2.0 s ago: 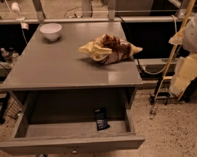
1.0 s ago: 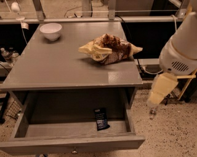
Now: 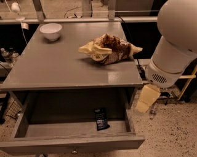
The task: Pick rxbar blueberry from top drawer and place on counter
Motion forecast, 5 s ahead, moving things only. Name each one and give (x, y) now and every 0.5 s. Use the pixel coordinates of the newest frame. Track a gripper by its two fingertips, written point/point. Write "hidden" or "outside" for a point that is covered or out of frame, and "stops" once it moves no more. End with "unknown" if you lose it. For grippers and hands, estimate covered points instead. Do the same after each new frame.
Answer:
robot gripper with yellow fingers: (139, 113)/(155, 75) (122, 118)/(141, 87) (102, 124)/(131, 98) (92, 121)/(129, 102) (82, 117)/(121, 106) (78, 119)/(116, 108) (74, 120)/(110, 110) (75, 120)/(111, 113) (76, 119)/(111, 115) (76, 119)/(112, 116) (78, 121)/(113, 118)

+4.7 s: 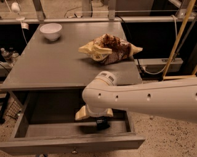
dark blue rxbar blueberry bar: (102, 119) (102, 119) (102, 119) (102, 119) (102, 119) (103, 119) (103, 117) (102, 114) (100, 117) (105, 114) (108, 110)
robot gripper with yellow fingers: (76, 119)/(112, 116) (79, 121)/(114, 118) (82, 123)/(115, 121) (85, 124)/(116, 121) (90, 123)/(114, 120) (96, 122)/(111, 120) (98, 119)/(109, 117) (98, 115)/(107, 113) (98, 112)/(102, 110) (103, 110)/(105, 108) (105, 105)/(107, 103)

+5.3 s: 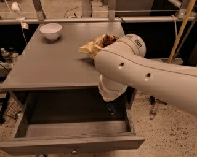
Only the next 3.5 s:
dark blue rxbar blueberry bar: (109, 106) (106, 119) (102, 125) stops
robot gripper with yellow fingers: (106, 101)/(108, 99) (107, 101)/(109, 99) (109, 99)/(111, 97) (109, 97)/(111, 95) (109, 97)/(110, 95) (99, 99)/(118, 90) (90, 102)/(125, 85) (93, 99)/(129, 82)

